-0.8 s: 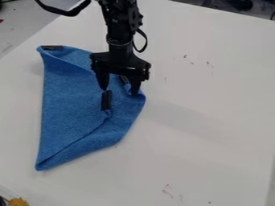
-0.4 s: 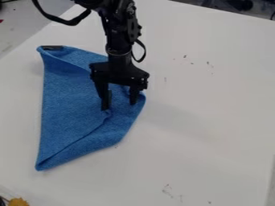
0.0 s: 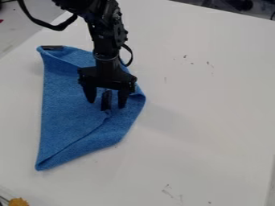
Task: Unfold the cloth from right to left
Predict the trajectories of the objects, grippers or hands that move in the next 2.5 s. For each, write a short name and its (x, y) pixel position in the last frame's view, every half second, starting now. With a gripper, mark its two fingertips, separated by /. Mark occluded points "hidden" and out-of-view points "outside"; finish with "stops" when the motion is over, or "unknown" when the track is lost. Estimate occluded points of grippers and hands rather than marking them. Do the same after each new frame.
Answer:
blue cloth: (85, 103) (85, 103) (85, 103) (83, 104) (68, 107) (63, 105)
black robot gripper: (92, 103)/(121, 108) (98, 104)/(112, 106) (102, 105)/(106, 105) (47, 91)/(51, 91) (6, 109)/(10, 110) outside

